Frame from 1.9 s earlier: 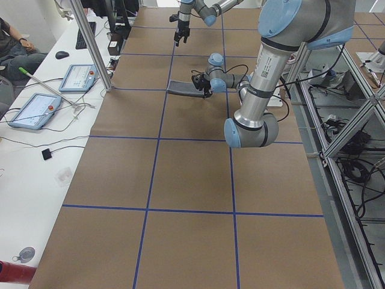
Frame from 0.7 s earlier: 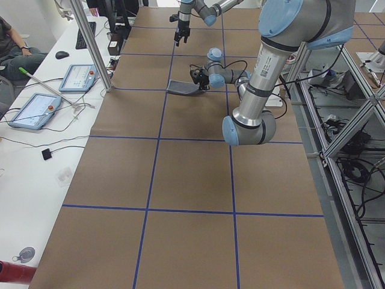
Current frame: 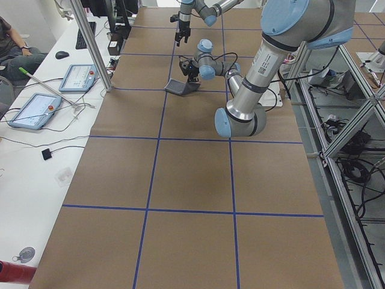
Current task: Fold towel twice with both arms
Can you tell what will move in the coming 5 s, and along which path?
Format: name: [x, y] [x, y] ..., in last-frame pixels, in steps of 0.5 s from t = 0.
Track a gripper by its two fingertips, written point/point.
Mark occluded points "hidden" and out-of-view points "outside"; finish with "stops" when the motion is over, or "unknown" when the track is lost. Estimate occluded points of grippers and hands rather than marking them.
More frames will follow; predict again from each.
gray towel: [182, 87] [177, 87] [174, 88] stops
robot's left gripper: [186, 80]/[186, 80] [173, 80]/[173, 79] [167, 80]/[167, 80] [165, 80]/[165, 80] [162, 82]/[162, 81] [159, 83]/[155, 74] [161, 77]/[155, 65] [168, 84]/[163, 71] [172, 90]/[166, 77] [173, 93]/[168, 80] [177, 95]/[171, 82]
robot's right gripper: [180, 48]/[187, 45] [180, 48]/[187, 45] [180, 48]/[187, 45] [180, 48]/[187, 45] [180, 48]/[187, 45] [179, 48]/[187, 45] [180, 53]/[187, 50] [182, 63]/[189, 60] [181, 70]/[188, 66] [176, 73]/[184, 70] [173, 75]/[181, 73]

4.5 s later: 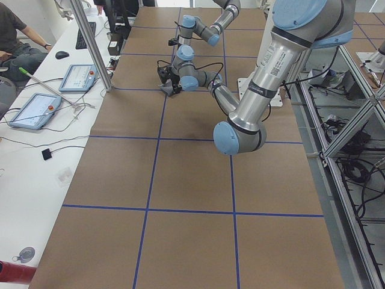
robot's left gripper: [173, 93]/[168, 80] [177, 95]/[171, 82] [178, 95]/[173, 82] [179, 94]/[173, 81] [179, 95]/[174, 82] [179, 95]/[174, 82] [181, 96]/[176, 83] [180, 93]/[175, 81] [174, 86]/[169, 74] [171, 87]/[167, 76] [171, 91]/[167, 79]
robot's right gripper: [176, 73]/[184, 70] [173, 75]/[181, 73] [172, 76]/[180, 74] [172, 77]/[181, 74] [172, 77]/[180, 75] [172, 77]/[180, 75] [172, 74]/[180, 72] [171, 72]/[179, 70] [166, 62]/[173, 60] [165, 59]/[173, 57] [165, 59]/[173, 57]

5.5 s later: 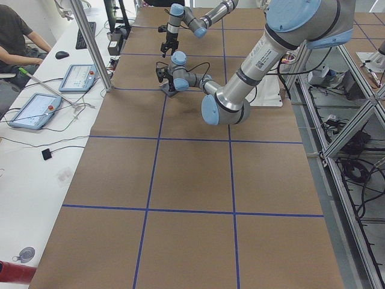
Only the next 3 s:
robot's left gripper: [170, 90]/[166, 78] [167, 85]/[164, 72] [170, 105]/[169, 91] [171, 143]/[176, 130] [181, 170]/[186, 153] [185, 183]/[190, 164] [190, 191]/[194, 171]
robot's right gripper: [165, 59]/[173, 57] [163, 52]/[172, 50] [165, 38]/[172, 36] [173, 24]/[175, 20] [182, 13]/[182, 9] [187, 7]/[186, 3] [189, 6]/[188, 1]

